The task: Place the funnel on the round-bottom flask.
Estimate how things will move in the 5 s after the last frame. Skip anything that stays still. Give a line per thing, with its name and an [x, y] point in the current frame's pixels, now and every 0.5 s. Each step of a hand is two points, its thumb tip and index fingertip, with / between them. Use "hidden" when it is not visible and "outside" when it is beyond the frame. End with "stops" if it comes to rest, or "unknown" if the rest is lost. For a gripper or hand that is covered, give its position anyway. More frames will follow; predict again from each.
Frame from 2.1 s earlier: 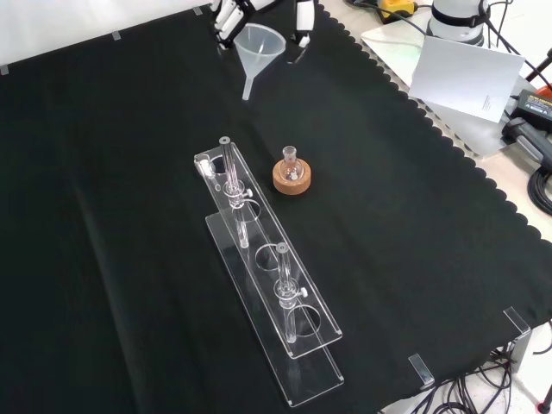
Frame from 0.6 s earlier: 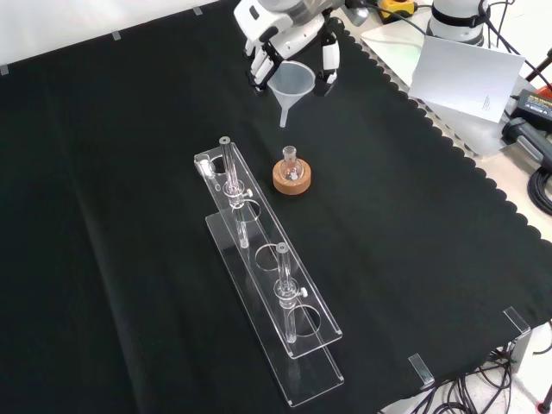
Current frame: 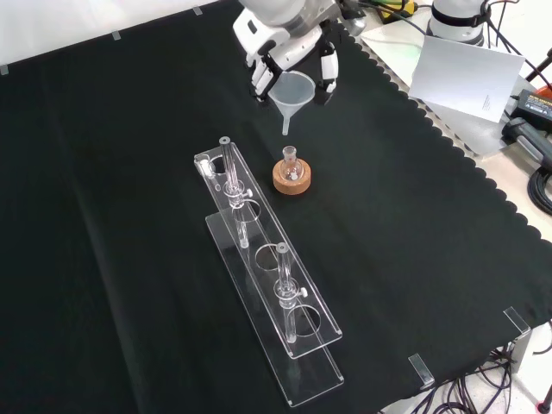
translucent plastic funnel: [291, 95] [294, 109] [293, 110] [293, 110] [294, 112] [295, 116] [292, 116] [291, 117] [292, 120] [293, 123] [295, 126]
white five-fingered robot hand: [319, 101]/[263, 103] [321, 115]/[266, 118] [320, 116]/[266, 120] [320, 116]/[266, 121] [321, 119]/[266, 123] [321, 123]/[267, 126] [319, 124]/[266, 128] [317, 125]/[265, 130] [318, 127]/[266, 133] [319, 129]/[266, 136] [321, 132]/[268, 139]

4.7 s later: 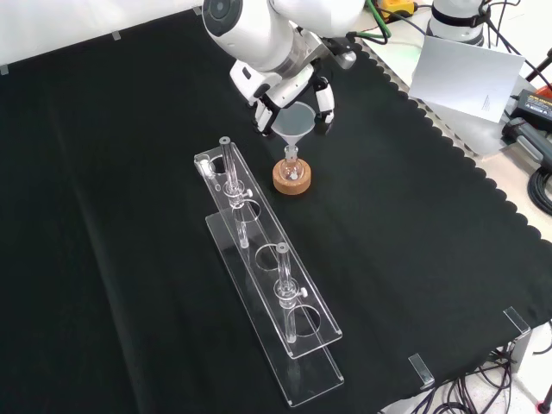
translucent plastic funnel: [293, 124] [296, 127] [298, 129] [295, 129] [292, 128] [290, 127] [290, 130] [289, 132] stops
white five-fingered robot hand: [319, 130]/[267, 137] [322, 134]/[269, 140] [323, 136]/[271, 141] [321, 136]/[268, 141] [318, 135]/[265, 140] [316, 134]/[263, 139] [316, 136]/[262, 142] [314, 138]/[260, 145] [314, 138]/[257, 145] [317, 137]/[254, 144] [323, 135]/[251, 139]

